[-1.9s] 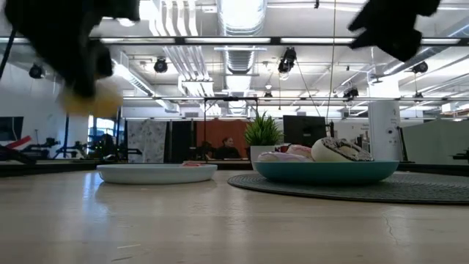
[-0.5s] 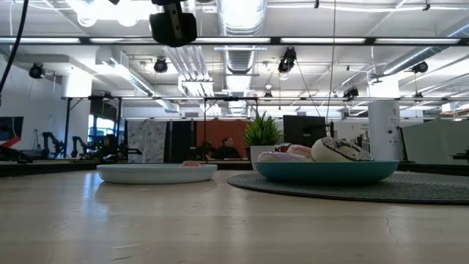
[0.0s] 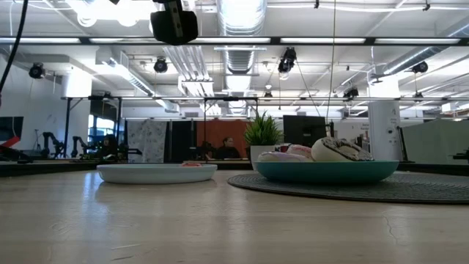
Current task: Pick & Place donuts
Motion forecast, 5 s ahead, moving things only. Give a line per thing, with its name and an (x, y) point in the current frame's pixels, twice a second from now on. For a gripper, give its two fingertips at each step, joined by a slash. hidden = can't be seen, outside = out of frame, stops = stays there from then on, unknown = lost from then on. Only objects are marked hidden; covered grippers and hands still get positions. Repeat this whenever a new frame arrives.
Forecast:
yellow donut: hidden (213, 0) (205, 48) (195, 109) (183, 156) (194, 155) (199, 161) (205, 163) stops
robot's left gripper: outside outside (169, 33)/(170, 17) (150, 4)/outside (139, 1)/outside (137, 2)/outside (138, 5)/outside (136, 10)/outside (54, 79)/(48, 70) outside outside
robot's right gripper: outside outside (226, 28)/(226, 28) (199, 109)/(199, 110) (188, 157)/(189, 158) (189, 146)/(201, 154) (202, 149)/(215, 155) (214, 153)/(224, 156) (221, 89)/(228, 91) (243, 90)/(249, 91) (245, 93)/(251, 94)

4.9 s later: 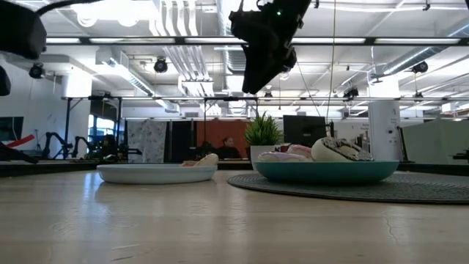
blue frosted donut: hidden hidden (38, 95) (67, 66) (103, 29) (138, 2) (164, 11) (169, 6) (168, 15) (176, 54) (181, 108)
robot's left gripper: outside outside outside outside outside outside (167, 1)/(167, 1) outside (170, 6)/(170, 6) (163, 45)/(167, 28) (147, 26)/(152, 12)
robot's right gripper: (245, 93)/(251, 94) (246, 93)/(251, 94) (245, 93)/(251, 93) (238, 89)/(243, 92) (196, 22)/(192, 29) (181, 1)/(173, 2) (181, 4)/(173, 2) (178, 17)/(173, 15) (178, 17)/(175, 16) (191, 38)/(191, 38) (188, 116)/(189, 117)

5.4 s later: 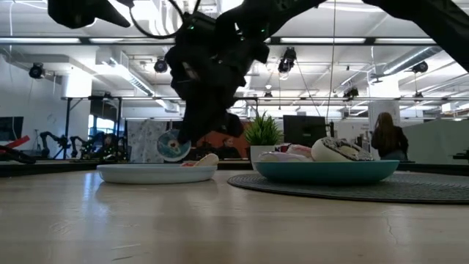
yellow donut: (205, 163) (205, 163) (209, 163) (214, 163) stops
blue frosted donut: (174, 145) (185, 161) (191, 162) (197, 162) stops
pale blue plate: (157, 173) (157, 173) (161, 173) (166, 173) stops
robot's left gripper: (130, 22)/(134, 9) (123, 7)/outside outside outside outside outside outside outside outside outside outside
robot's right gripper: (181, 143)/(182, 144) (193, 160)/(195, 161) (189, 148)/(194, 151) (206, 142)/(211, 143) (199, 76)/(201, 78) (219, 63)/(220, 65) (227, 71)/(228, 74) (230, 52)/(228, 56) outside outside outside

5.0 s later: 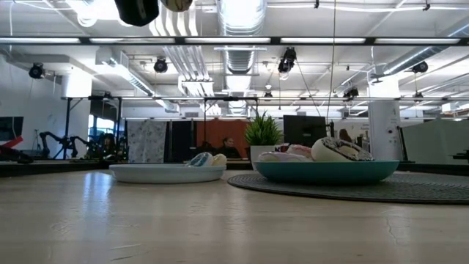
cream drizzled donut: (177, 0) (180, 1) (189, 10) (187, 86) (166, 142) (164, 154) (170, 160) (179, 164) stops
robot's left gripper: outside outside (177, 14)/(178, 5) outside outside outside outside outside (59, 10)/outside outside outside
robot's right gripper: outside outside (195, 9)/(195, 9) (190, 83)/(190, 84) (166, 137)/(166, 138) (158, 151)/(158, 152) (165, 157)/(171, 159) (181, 152)/(189, 153) (186, 104)/(189, 106) (201, 69)/(202, 73) (226, 78)/(227, 82)

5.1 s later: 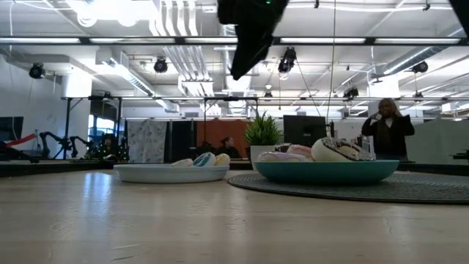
red frosted donut: hidden hidden hidden hidden hidden hidden hidden (178, 1) (182, 3) (188, 3) (191, 1)
robot's right gripper: (233, 76)/(234, 80) (250, 72)/(253, 76) (238, 66)/(242, 72) (213, 27)/(211, 38) outside outside outside (199, 2)/(192, 8) outside outside outside

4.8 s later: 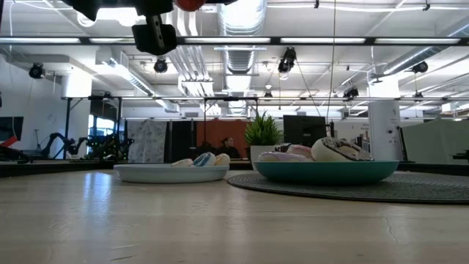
yellow donut: (219, 163) (219, 163) (219, 163) (219, 163) (218, 163) (217, 163) (217, 163) (217, 163) (197, 166) (202, 164) (202, 164)
blue frosted donut: (203, 163) (203, 163) (203, 163) (203, 163) (202, 163) (199, 163) (200, 163) (200, 163) (177, 164) (182, 163) (182, 163)
cream drizzled donut: (181, 165) (181, 165) (181, 165) (181, 165) (181, 165) (180, 165) (180, 165) (180, 165) (156, 166) (161, 166) (161, 166)
red frosted donut: (189, 0) (193, 4) (196, 54) (180, 115) (168, 150) (168, 162) (173, 166) (173, 166) (144, 167) (150, 168) (150, 168)
pale blue plate: (171, 173) (171, 173) (171, 173) (171, 173) (170, 173) (169, 173) (169, 173) (169, 173) (145, 175) stops
robot's left gripper: outside outside (179, 25)/(180, 4) outside outside outside outside outside outside outside (88, 35)/(88, 19)
robot's right gripper: outside (197, 5)/(196, 6) (224, 72)/(224, 72) (176, 125)/(177, 126) (167, 159)/(167, 160) (168, 158)/(176, 163) (196, 141)/(201, 141) (220, 153)/(220, 153) (207, 159)/(206, 159) (207, 136)/(207, 135) (227, 93)/(226, 94)

